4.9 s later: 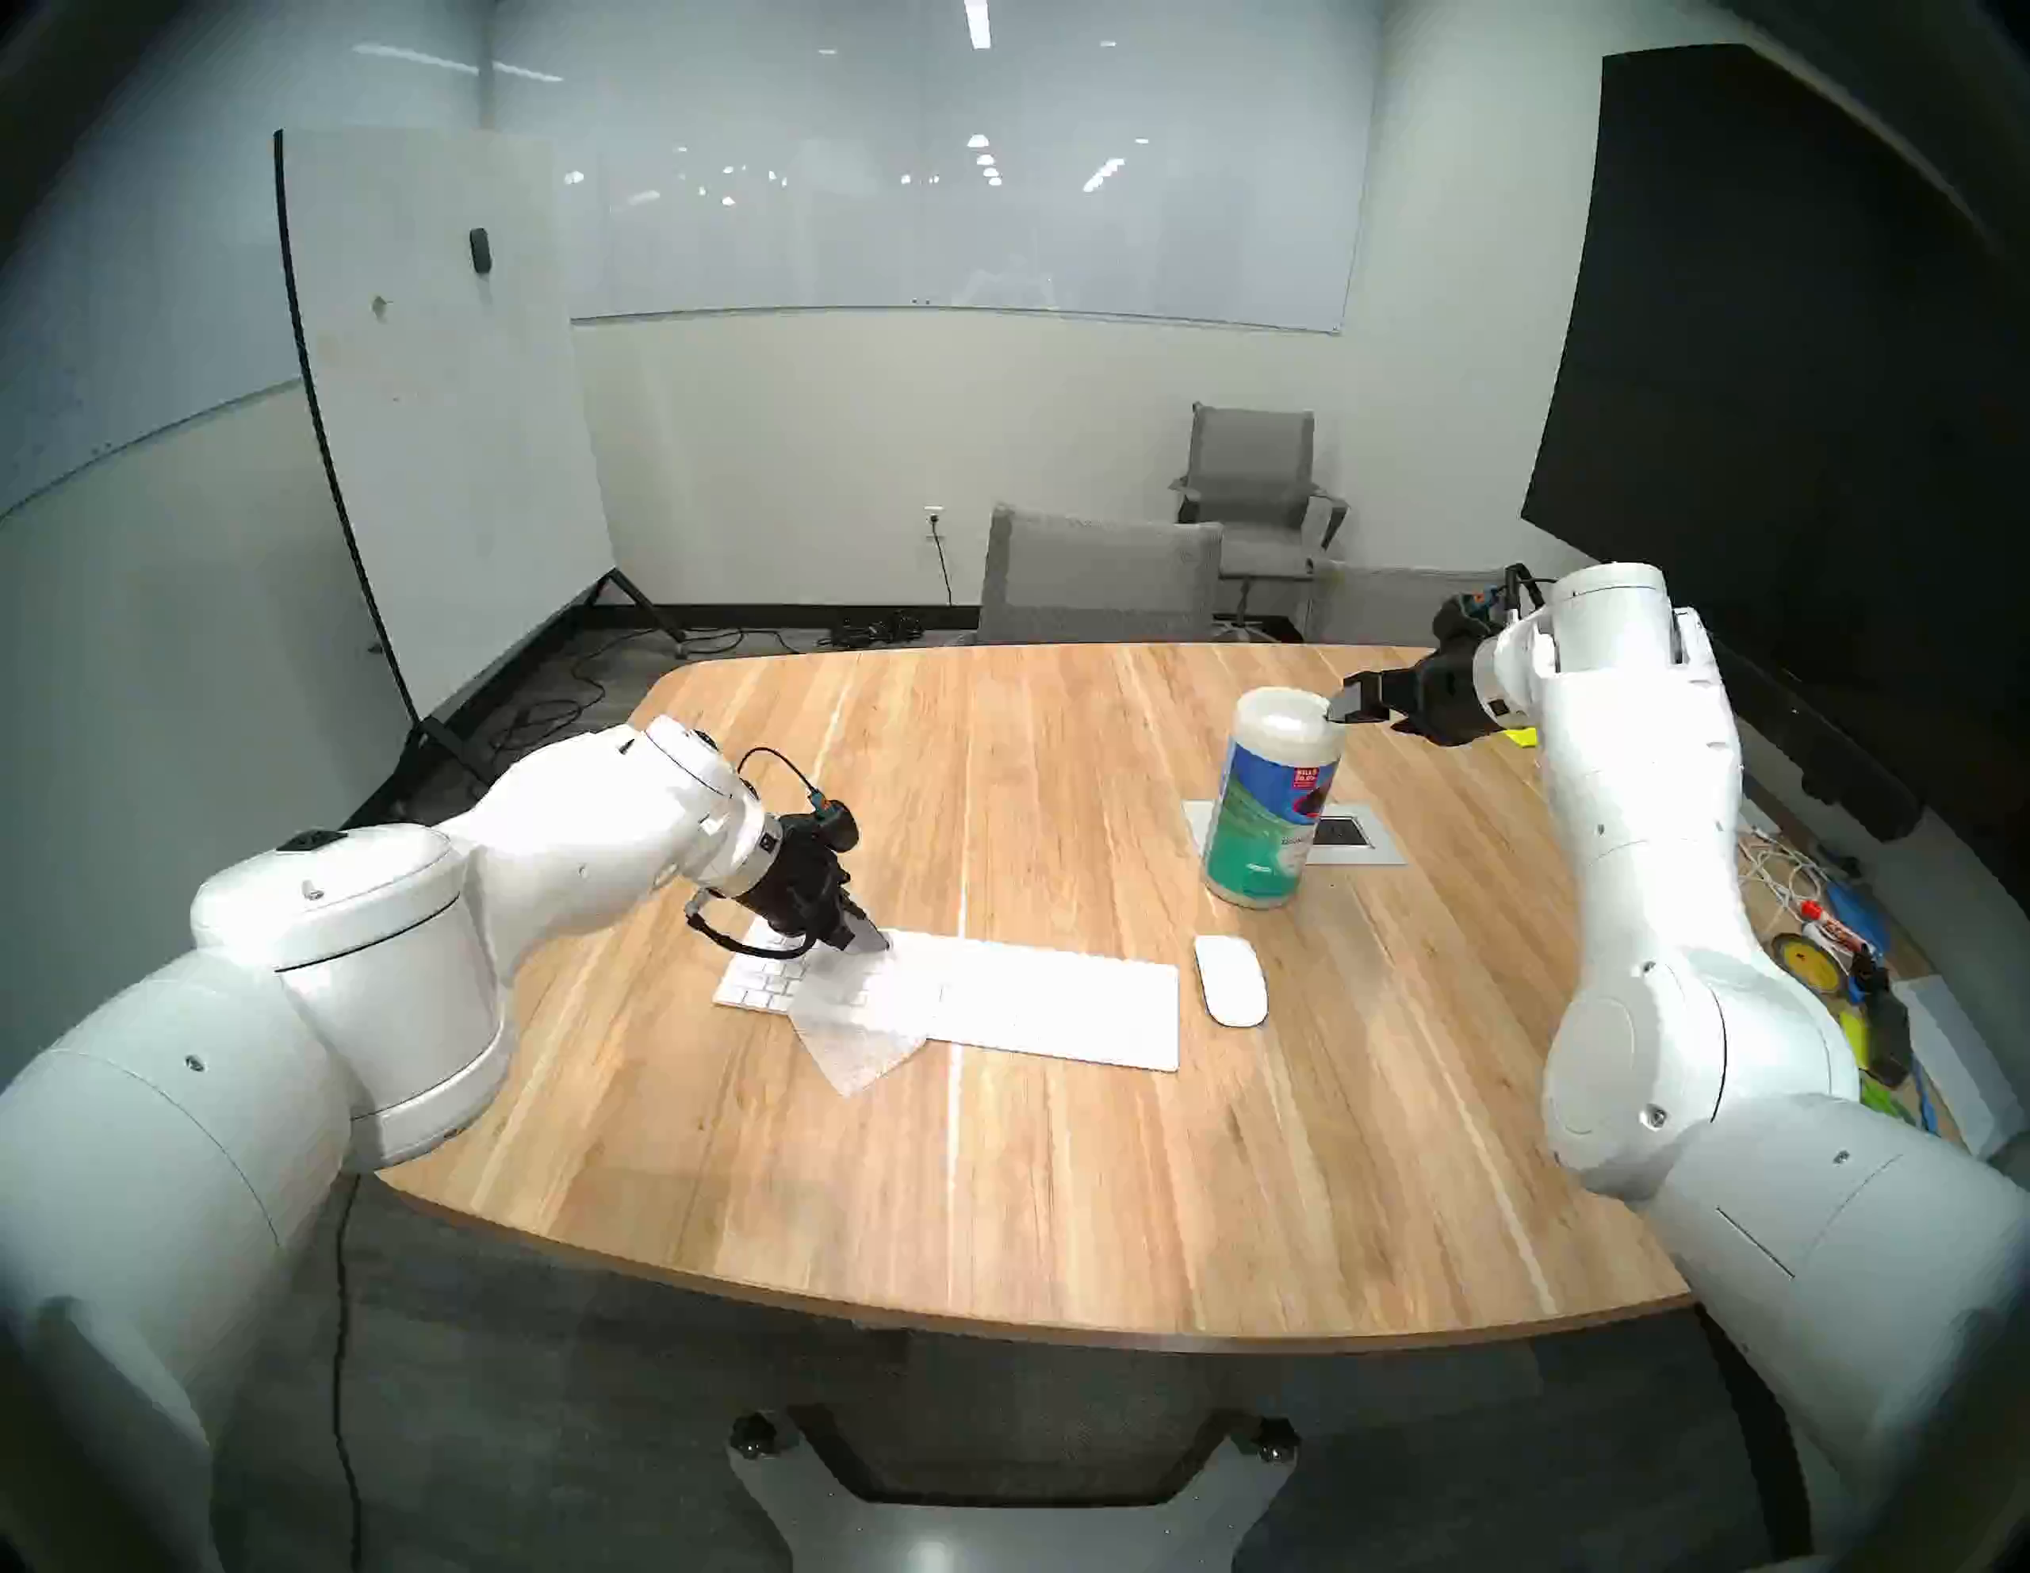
white disinfecting wipe: (866, 1005) (872, 1031) (869, 1053) (869, 1037) (880, 1010) (895, 980) (918, 984) (943, 997) (965, 1007) (984, 1011) (1002, 1015)
robot's left gripper: (885, 940)/(886, 942) (896, 970)/(897, 972) (909, 1003)/(911, 1005) (891, 972)/(892, 973) (878, 933)/(880, 935) (904, 910)/(905, 911) (952, 916)/(954, 918) (993, 949)/(994, 950) (1029, 959)/(1030, 961) (1046, 964)/(1048, 966) (1056, 964)/(1058, 966)

